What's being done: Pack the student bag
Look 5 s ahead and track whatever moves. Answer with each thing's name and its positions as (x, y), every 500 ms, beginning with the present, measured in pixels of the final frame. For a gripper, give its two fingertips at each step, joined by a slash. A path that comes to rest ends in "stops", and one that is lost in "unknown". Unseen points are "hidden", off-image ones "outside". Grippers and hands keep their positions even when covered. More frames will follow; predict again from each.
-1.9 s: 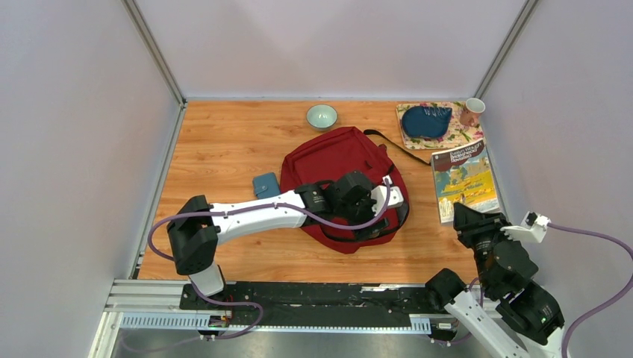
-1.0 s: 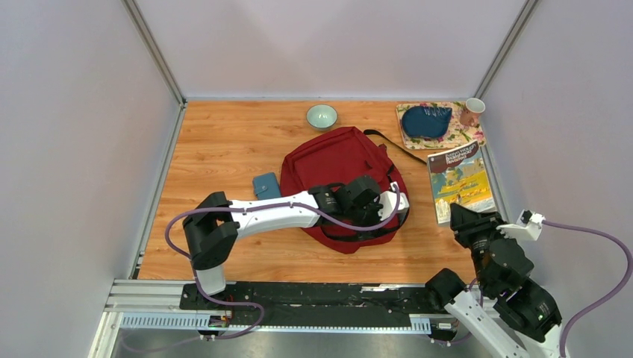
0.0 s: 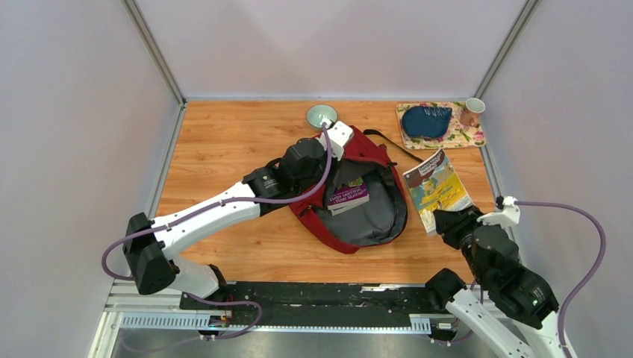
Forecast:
yellow picture book: (438, 192) (406, 217) (375, 212) (362, 202) (350, 192) (348, 190) (347, 189) (346, 188) (346, 188) hidden hidden
robot's left gripper: (343, 161)/(343, 161) (347, 164)/(347, 164) (355, 168)/(355, 168) (359, 169)/(359, 169) (360, 171)/(360, 171) (360, 171)/(360, 171) (360, 171)/(360, 171) (359, 176)/(359, 176) (356, 184)/(369, 197) (303, 185)/(321, 194) (279, 199)/(296, 198)
robot's right gripper: (437, 212)/(442, 215) (411, 233)/(415, 236) (382, 225)/(384, 228) (366, 208)/(368, 212) (342, 186)/(348, 198) (361, 197)/(371, 208) (360, 208)/(361, 210) (356, 191)/(362, 196) (396, 200)/(404, 207) (422, 214)/(432, 223) (387, 203)/(398, 208)

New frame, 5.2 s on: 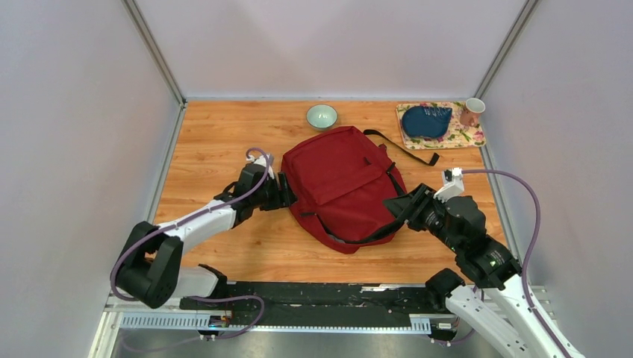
robot's left gripper: (281, 201)/(297, 198) (298, 202)/(298, 202) (292, 211)/(292, 211) (287, 219)/(287, 219) (279, 223)/(292, 219) (273, 223)/(288, 219) (278, 224)/(293, 219) (278, 219)/(291, 213) (286, 218)/(286, 218) stops
robot's right gripper: (383, 201)/(394, 206) (376, 203)/(387, 206) (338, 220)/(349, 221) (340, 226)/(354, 228) (342, 217)/(356, 219) (341, 221)/(357, 222) (327, 235)/(343, 235) (304, 227)/(319, 228) (296, 233)/(311, 236) (298, 226)/(312, 232) (310, 231)/(310, 231)

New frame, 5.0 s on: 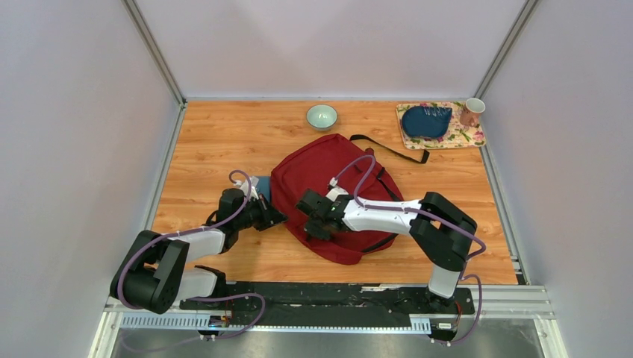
robot's left gripper: (288, 218)/(288, 218) (288, 216)/(288, 216) (283, 198)/(284, 197) (273, 220)/(281, 214) (269, 222)/(279, 216) (263, 209)/(275, 202) (273, 227)/(285, 220) (284, 226)/(297, 221) (288, 219)/(300, 213) (293, 217)/(293, 217) (286, 217)/(286, 217)
robot's right gripper: (310, 231)/(310, 231) (314, 231)/(314, 231) (329, 246)/(329, 246) (322, 244)/(322, 244) (316, 237)/(316, 237) (299, 213)/(299, 213) (305, 233)/(305, 233) (304, 236)/(304, 236) (304, 238)/(304, 238) (309, 240)/(309, 240) (329, 251)/(329, 251)

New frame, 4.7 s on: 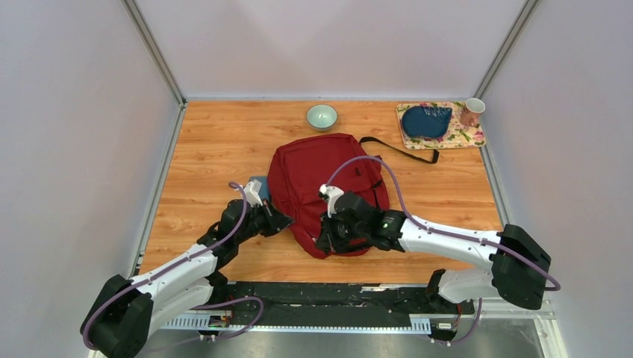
robot's left gripper: (291, 218)/(291, 218) (280, 215)/(285, 214) (274, 223)/(285, 218) (278, 235)/(291, 229) (287, 235)/(302, 231) (301, 233)/(302, 233) (282, 227)/(284, 227) (293, 239)/(307, 237) (299, 238)/(299, 238) (269, 233)/(287, 232) (289, 249)/(305, 247)
robot's right gripper: (317, 246)/(317, 246) (329, 251)/(329, 251) (326, 254)/(326, 254) (324, 251)/(324, 251) (324, 250)/(324, 250) (324, 251)/(324, 251) (327, 248)/(327, 248) (329, 251)/(329, 251) (330, 251)/(330, 251) (335, 249)/(335, 249) (336, 249)/(336, 249)

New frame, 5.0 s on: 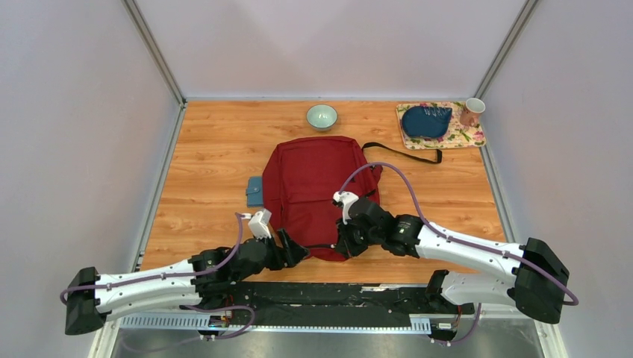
robot's left gripper: (292, 252)/(308, 250) (308, 246)/(322, 243) (301, 243)/(316, 241) (301, 243)/(311, 241) (302, 240)/(302, 240) (293, 240)/(293, 240) (293, 240)/(293, 240) (288, 240)/(288, 240) (274, 243)/(292, 247) (320, 215)/(335, 234) (332, 235)/(338, 259)
robot's right gripper: (337, 249)/(337, 249) (337, 249)/(337, 249) (337, 251)/(337, 251) (336, 253)/(336, 253) (340, 252)/(340, 252) (348, 241)/(348, 241) (353, 236)/(353, 236) (361, 235)/(361, 235) (374, 228)/(374, 228) (371, 235)/(371, 235) (365, 234)/(365, 234)

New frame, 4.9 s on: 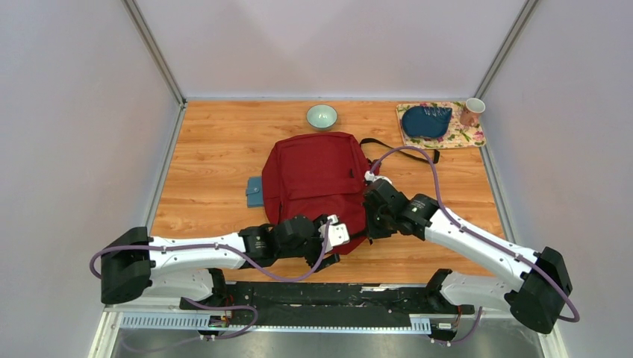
robot's left gripper: (331, 235)/(337, 259) (344, 229)/(349, 249) (333, 245)/(333, 245) (321, 246)/(321, 246) (312, 245)/(315, 252) (328, 222)/(339, 244) (346, 229)/(355, 250) (351, 236)/(351, 236) (345, 242)/(345, 242) (343, 244)/(343, 244) (334, 238)/(345, 258)
robot's right gripper: (366, 234)/(366, 234) (364, 234)/(364, 234) (372, 226)/(372, 226) (370, 208)/(370, 208) (372, 196)/(372, 196) (374, 210)/(374, 210) (375, 210)/(375, 210) (375, 209)/(375, 209) (371, 192)/(371, 192) (371, 186)/(371, 186) (368, 178)/(388, 184)

